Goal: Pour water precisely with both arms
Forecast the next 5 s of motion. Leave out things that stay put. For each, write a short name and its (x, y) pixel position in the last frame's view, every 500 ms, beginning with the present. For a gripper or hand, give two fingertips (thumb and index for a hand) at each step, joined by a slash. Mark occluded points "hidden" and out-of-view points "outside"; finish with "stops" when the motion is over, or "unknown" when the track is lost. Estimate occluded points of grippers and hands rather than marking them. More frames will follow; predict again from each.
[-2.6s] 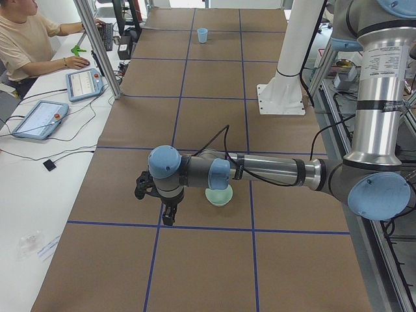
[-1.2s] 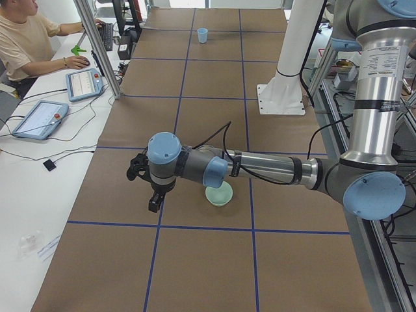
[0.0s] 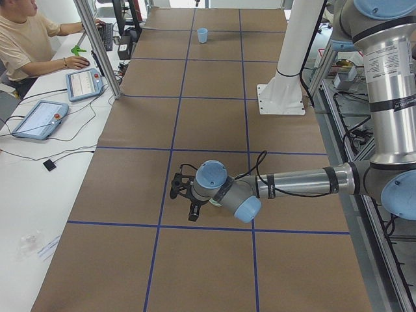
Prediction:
pale green bowl: (219, 194) (219, 194) (218, 195) (218, 195) hidden hidden (185, 106) (187, 103) (191, 99) (194, 95) (194, 94)
robot's left gripper: (191, 215)/(195, 194) (203, 214)/(205, 194) (211, 213)/(215, 195) (214, 209)/(217, 198) (212, 195)/(212, 195) (192, 162)/(192, 162) (183, 125)/(183, 124) (190, 102)/(190, 102) (193, 101)/(193, 101) (189, 100)/(189, 93) (179, 101)/(184, 89)

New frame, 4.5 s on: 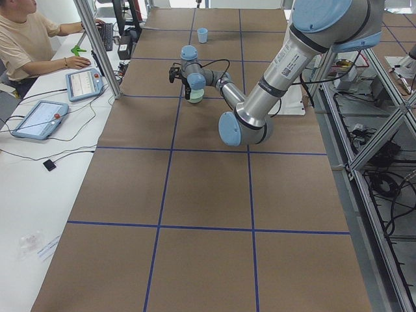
robot's left gripper: (188, 99)/(189, 92) (178, 103)/(183, 90) (158, 149)/(169, 135) (155, 209)/(168, 191) (160, 235)/(172, 215) stops
robot's right gripper: (198, 10)/(197, 5) (198, 14)/(197, 9) (202, 25)/(201, 21) (208, 24)/(209, 19) (206, 26)/(210, 21) (205, 28)/(211, 23) (206, 33)/(211, 27) (205, 38)/(211, 31) (203, 41)/(209, 35) (202, 42)/(208, 35) (199, 39)/(206, 33)

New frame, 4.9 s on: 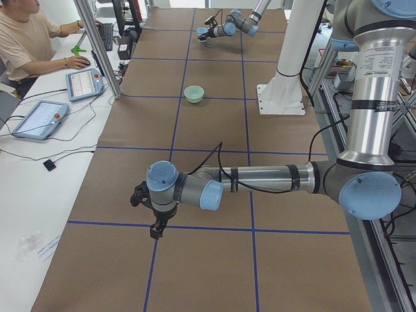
light blue cup: (202, 34) (199, 31) (195, 27) (189, 31) (188, 39) (189, 50) (193, 62) (196, 70) (199, 74) (201, 74) (203, 75)
robot's left gripper: (160, 235)/(173, 214) (160, 235)/(173, 214) (162, 237)/(174, 216) (169, 241)/(177, 218) (170, 241)/(177, 218) (170, 241)/(177, 218) (171, 242)/(177, 219) (172, 244)/(178, 221) (173, 245)/(179, 222) stops
robot's right gripper: (199, 39)/(206, 33) (197, 38)/(202, 34) (192, 33)/(198, 28) (185, 37)/(189, 32) (187, 48)/(185, 41) (193, 61)/(186, 55) (198, 73)/(190, 68) (203, 80)/(195, 75) (205, 81)/(197, 76) (208, 82)/(200, 77) (210, 81)/(203, 75)

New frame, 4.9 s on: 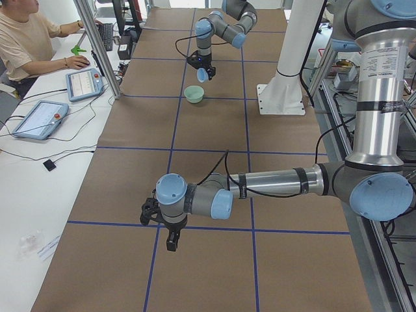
light blue cup: (203, 75) (203, 75) (202, 75) (200, 73) (196, 73) (192, 72) (189, 70) (186, 61) (184, 52) (187, 41) (191, 36)
robot's right gripper: (210, 81)/(203, 75) (209, 82)/(202, 76) (208, 80)/(202, 74) (207, 78)/(200, 71) (205, 76)/(199, 70) (201, 79)/(194, 72) (196, 79)/(190, 73) (192, 70)/(188, 65) (184, 59)/(183, 56) (181, 49)/(183, 45) (188, 39)/(191, 33)

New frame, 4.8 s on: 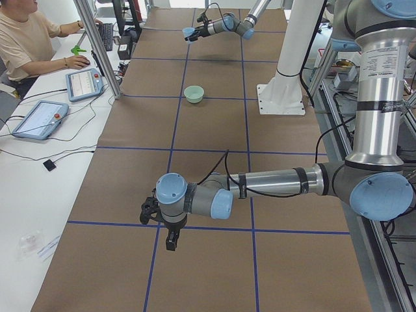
light blue cup: (189, 34) (194, 39) (199, 42) stops
human hand (person's right) on the left: (84, 58)/(90, 62) (84, 58)/(90, 62) (84, 58)/(90, 62) (84, 58)/(90, 62) (84, 58)/(90, 62) (84, 58)/(90, 62) (84, 58)/(89, 62) (84, 59)/(89, 62) (85, 55)/(90, 57) (87, 47)/(92, 49) (87, 48)/(92, 50)
robot's right gripper: (185, 41)/(188, 36) (192, 41)/(195, 35) (195, 47)/(198, 41) (196, 49)/(200, 41) (194, 46)/(198, 38) (191, 36)/(196, 29) (186, 34)/(191, 26) (183, 37)/(186, 28) (186, 31)/(187, 22) (190, 16)/(189, 8) (199, 10)/(198, 3)

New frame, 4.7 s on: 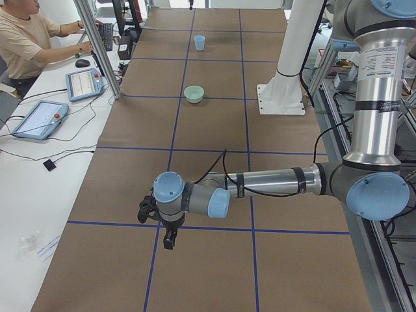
human hand (person's right) on the left: (88, 45)/(92, 46) (87, 50)/(91, 52) (86, 55)/(91, 57) (85, 60)/(90, 63) (84, 60)/(90, 63) (84, 60)/(90, 63) (84, 60)/(90, 63) (84, 60)/(90, 63) (84, 59)/(88, 60) (81, 57)/(85, 56) (77, 52)/(80, 51)
human hand (person's left) on the right: (96, 25)/(102, 23) (96, 25)/(102, 23) (96, 25)/(102, 23) (96, 25)/(102, 23) (96, 25)/(102, 23) (96, 25)/(102, 23) (96, 25)/(102, 23) (96, 25)/(102, 23) (96, 25)/(102, 23) (92, 27)/(98, 26) (85, 31)/(90, 30)
robot's left gripper: (172, 244)/(178, 221) (172, 244)/(178, 221) (172, 245)/(179, 222) (176, 243)/(182, 220) (174, 239)/(180, 216) (155, 215)/(162, 193) (145, 194)/(153, 173) (161, 156)/(166, 138) (175, 128)/(177, 113) (193, 105)/(193, 93) (201, 102)/(200, 91)
robot's right gripper: (192, 12)/(191, 5) (203, 10)/(201, 3) (208, 11)/(207, 5) stops

